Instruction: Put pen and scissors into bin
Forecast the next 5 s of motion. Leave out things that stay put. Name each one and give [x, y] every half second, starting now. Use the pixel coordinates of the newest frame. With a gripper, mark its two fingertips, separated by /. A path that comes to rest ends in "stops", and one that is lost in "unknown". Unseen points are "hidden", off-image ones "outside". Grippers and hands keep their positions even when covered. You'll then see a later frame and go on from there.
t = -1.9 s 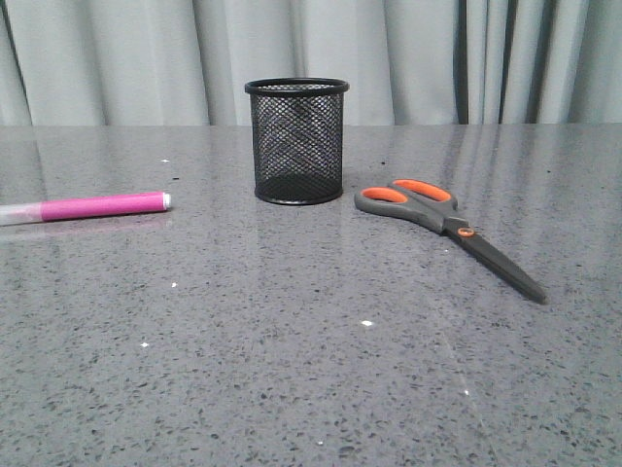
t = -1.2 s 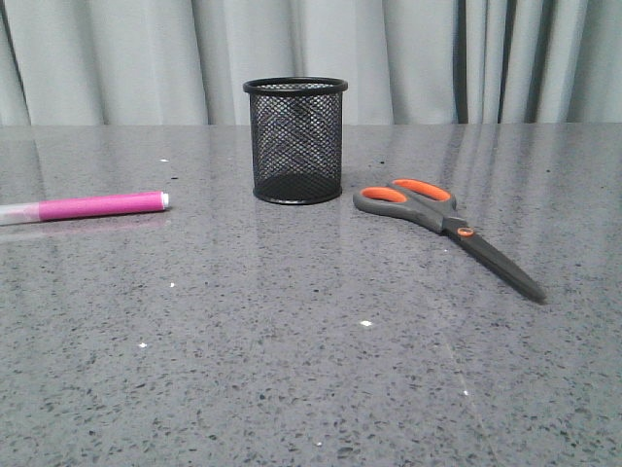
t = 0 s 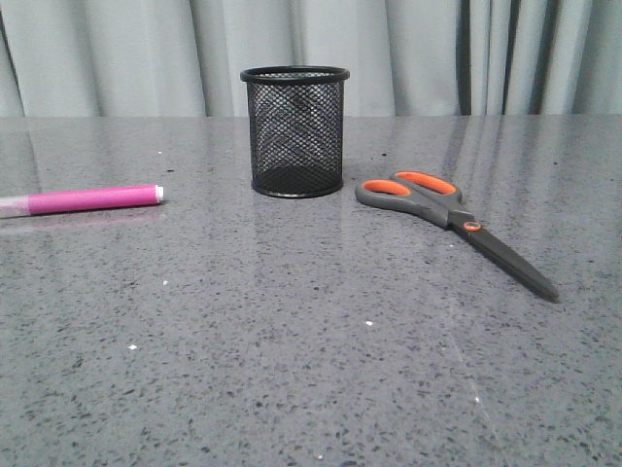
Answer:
pink pen: [77, 201] [77, 201] [77, 201] [77, 201] [84, 156] [97, 81] [109, 6] [227, 11] [298, 30] [297, 76] [299, 112]
robot's left gripper: outside outside [75, 113]/[99, 112] [101, 176]/[96, 189] [108, 222]/[103, 236] [135, 233]/[134, 238] outside outside [351, 21]/[358, 19] [339, 25]/[358, 22] outside

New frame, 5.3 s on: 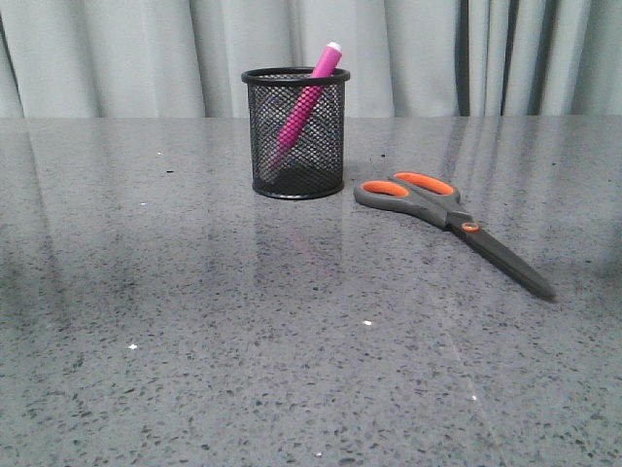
pink pen: [299, 113] [299, 113] [299, 113] [299, 113] [299, 113] [299, 113] [299, 113] [299, 113] [302, 113] [309, 113] [316, 113]
grey and orange scissors: [451, 221] [451, 220] [450, 220] [447, 218] [443, 216] [460, 115] [401, 13] [284, 25] [279, 48] [266, 53] [253, 57]
robot's right gripper: outside [447, 102]/[502, 103] [416, 198]/[469, 191] [397, 224]/[449, 218] [411, 229]/[439, 225] [452, 149]/[480, 146] outside outside [264, 26]/[286, 25] [257, 27]/[293, 26] outside

